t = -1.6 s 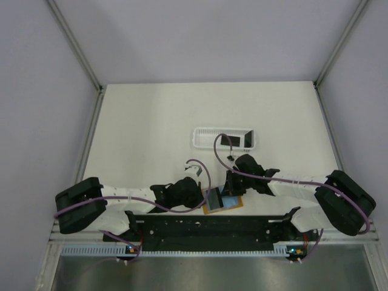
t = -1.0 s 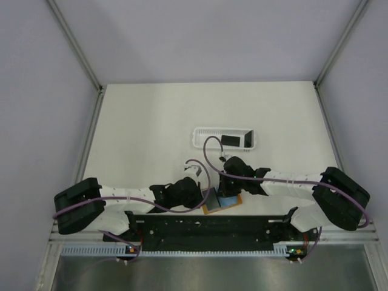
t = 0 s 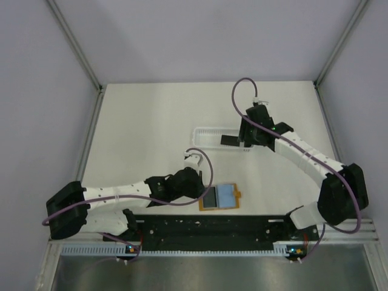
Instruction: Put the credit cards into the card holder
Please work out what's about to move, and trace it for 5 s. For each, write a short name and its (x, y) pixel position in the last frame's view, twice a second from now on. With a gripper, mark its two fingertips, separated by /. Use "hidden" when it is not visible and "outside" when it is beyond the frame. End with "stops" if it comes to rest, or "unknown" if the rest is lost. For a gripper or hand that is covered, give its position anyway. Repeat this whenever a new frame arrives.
robot's left gripper: (202, 188)/(204, 189) (201, 188)/(203, 188) (199, 190)/(201, 190) (199, 190)/(201, 190) (200, 190)/(201, 190) (200, 190)/(201, 190) (200, 180)/(201, 180) (189, 143)/(202, 143) (195, 135)/(207, 136) (197, 134)/(203, 135) (198, 135)/(201, 135)
robot's right gripper: (241, 138)/(253, 140) (243, 135)/(256, 137) (247, 139)/(258, 140) (252, 138)/(259, 139) stops

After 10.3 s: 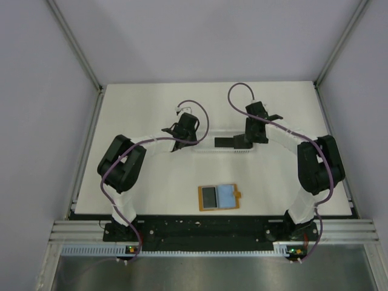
black credit card: (242, 142) (242, 141) (242, 141) (241, 140) (239, 140) (237, 141) (237, 141) (235, 140) (234, 140) stops

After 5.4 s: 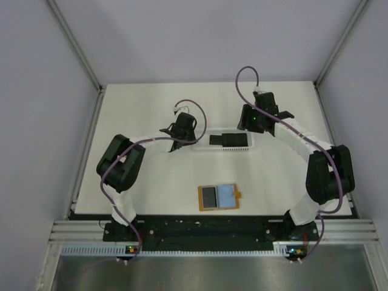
robot's right gripper: (239, 128)/(248, 129) (220, 139)/(233, 139) (222, 139)/(236, 136) (225, 138)/(231, 137) (229, 139)/(229, 139) (242, 138)/(243, 138) (228, 140)/(241, 138) (222, 140)/(235, 138) (231, 138)/(242, 136) (233, 138)/(245, 136) (227, 140)/(240, 138)

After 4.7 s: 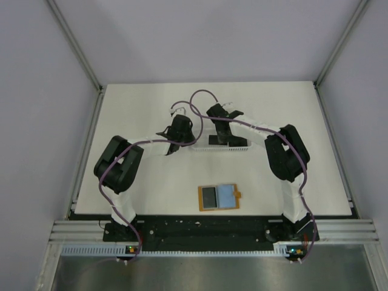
black credit card: (238, 141) (238, 141) (239, 141) (241, 141) (242, 141) (245, 141) (248, 140) (249, 139) (249, 137) (239, 135) (229, 132)
robot's left gripper: (191, 139)/(193, 138) (191, 139)/(193, 138) (191, 139)/(193, 139) (191, 139)/(194, 139) (192, 140)/(194, 139) (192, 140)/(195, 139) (192, 140)/(195, 139) (187, 143)/(195, 141) (185, 134)/(195, 132) (195, 131)/(204, 131) (207, 127)/(214, 127)
robot's right gripper: (228, 140)/(241, 138) (230, 140)/(242, 138) (237, 141)/(244, 139) (241, 137)/(246, 136) (242, 138)/(243, 138) (244, 138)/(245, 138) (248, 138)/(248, 138) (252, 139)/(252, 139) (253, 135)/(253, 135) (246, 133)/(246, 133) (236, 127)/(236, 127)

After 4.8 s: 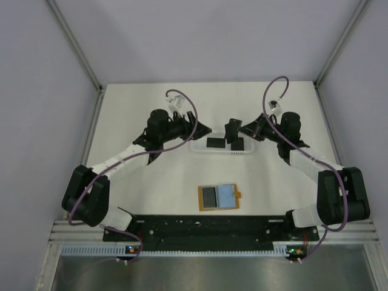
black credit card: (231, 133) (227, 131) (225, 128) (225, 127) (225, 127) (225, 128) (225, 129) (220, 129) (216, 129) (217, 133) (222, 140)
black credit card: (234, 128) (231, 127) (229, 125) (229, 123) (229, 124) (229, 124) (230, 126) (232, 132) (235, 137) hidden hidden
robot's left gripper: (202, 129)/(210, 130) (208, 131)/(216, 130) (210, 132)/(217, 131) (216, 138)/(221, 137) (219, 138)/(223, 135) (222, 135)/(225, 134) (225, 134)/(225, 134) (225, 135)/(225, 135) (213, 136)/(213, 136) (213, 139)/(213, 139) (218, 149)/(218, 149)
robot's right gripper: (239, 129)/(239, 129) (235, 128)/(235, 128) (234, 128)/(234, 128) (234, 124)/(234, 124) (234, 126)/(234, 126) (234, 127)/(234, 127) (234, 127)/(234, 127) (234, 126)/(234, 126) (239, 132)/(239, 132) (242, 134)/(246, 137) (236, 135)/(237, 136)

